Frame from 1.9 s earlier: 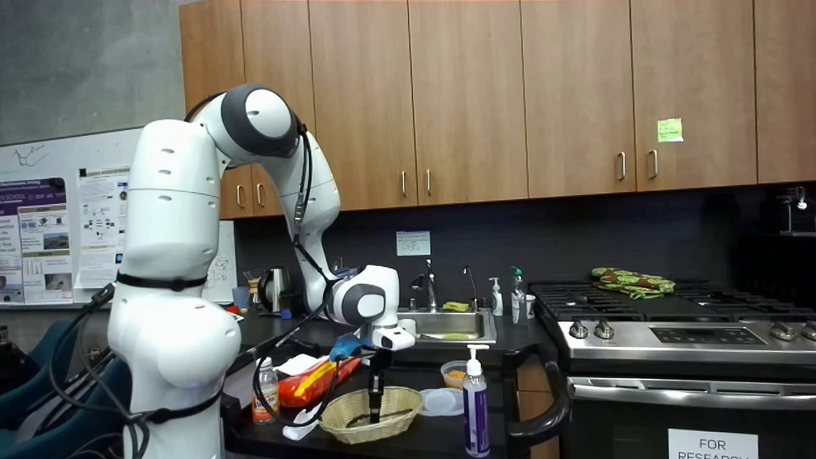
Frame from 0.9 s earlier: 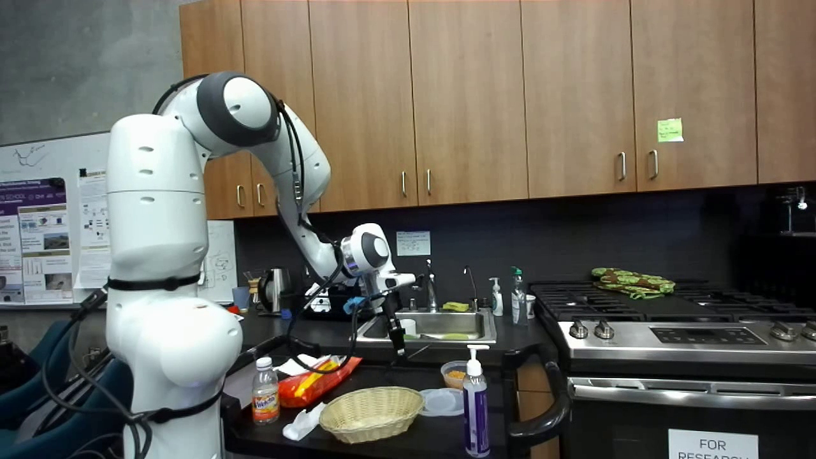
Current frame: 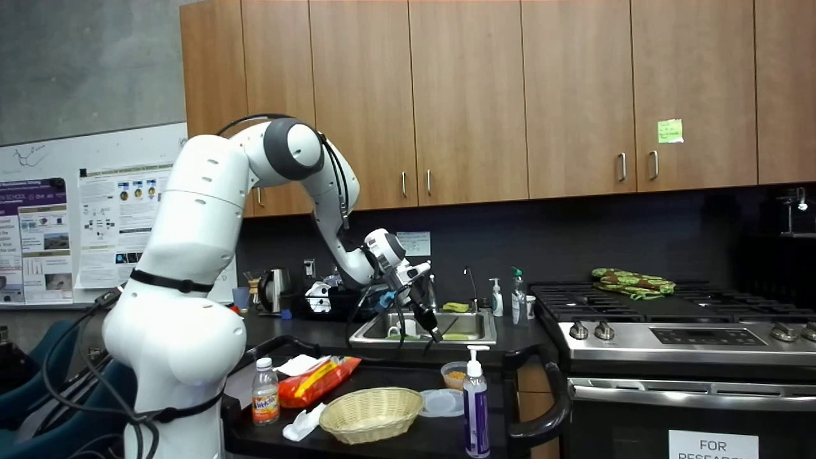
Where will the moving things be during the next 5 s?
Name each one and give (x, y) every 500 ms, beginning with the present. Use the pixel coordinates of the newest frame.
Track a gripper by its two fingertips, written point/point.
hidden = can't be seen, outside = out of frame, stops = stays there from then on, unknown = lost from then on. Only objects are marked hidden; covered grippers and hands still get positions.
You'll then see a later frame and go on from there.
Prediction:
black plastic spoon: (439, 338) (450, 336) (462, 334) (465, 346) (465, 347) (465, 344) stops
gripper: (441, 339)/(440, 340) (459, 330)/(458, 330) (467, 332)/(466, 333) (467, 342)/(465, 343) (469, 341)/(462, 343) (465, 336)/(455, 339) (462, 336)/(450, 336) (466, 338)/(451, 337) (470, 340)/(453, 338) stops

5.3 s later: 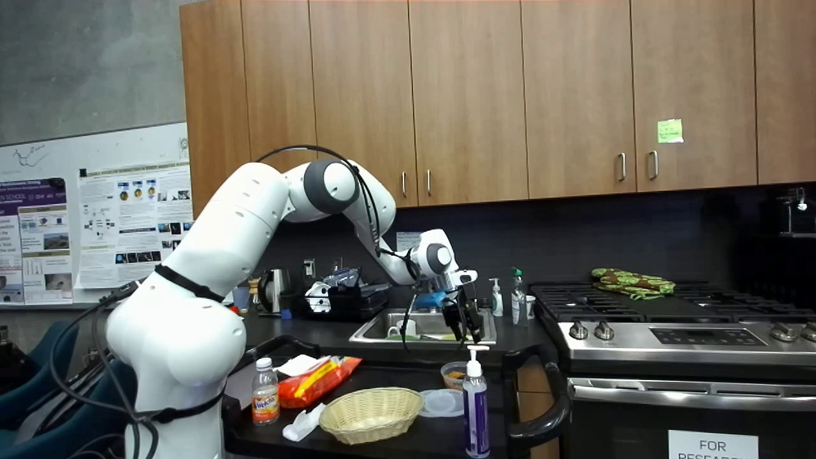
gripper: (478, 341)/(461, 338) (480, 348)/(462, 344) (484, 356)/(465, 352) (485, 359)/(470, 356) (482, 360)/(479, 359) (485, 359)/(481, 358) (486, 354)/(483, 353) (489, 353)/(485, 352) (489, 358)/(485, 357) (483, 362)/(479, 361) (480, 359)/(475, 358)

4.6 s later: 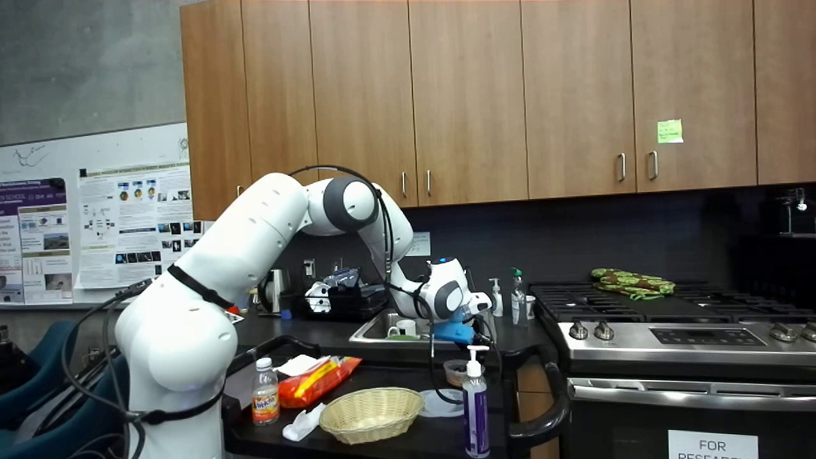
black plastic spoon: (476, 357) (473, 355) (470, 351) (470, 348) (470, 344) (469, 343) (466, 343) (464, 343) (462, 343) (467, 342) (473, 342)
gripper: (482, 362)/(477, 361) (479, 359)/(475, 358) (474, 352)/(470, 351) (474, 344)/(469, 344) (478, 338)/(474, 338) (477, 331)/(472, 331) (471, 336)/(466, 335) (469, 339)/(465, 338) (466, 342)/(461, 340) (466, 341)/(461, 339) (476, 342)/(472, 340)

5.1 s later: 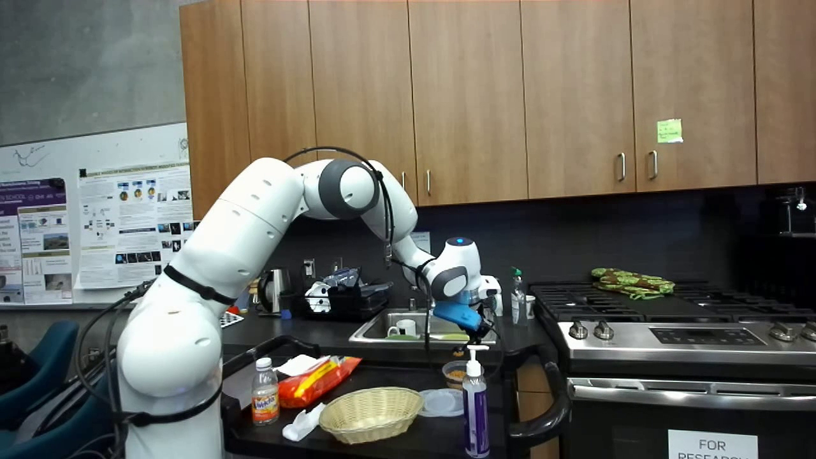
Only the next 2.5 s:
black plastic spoon: (474, 342) (473, 344) (473, 348) (470, 359) stops
gripper: (478, 342)/(473, 340) (475, 344)/(470, 343) (480, 346)/(467, 343) (483, 343)/(459, 339) (470, 328)/(447, 325) (454, 318)/(431, 317)

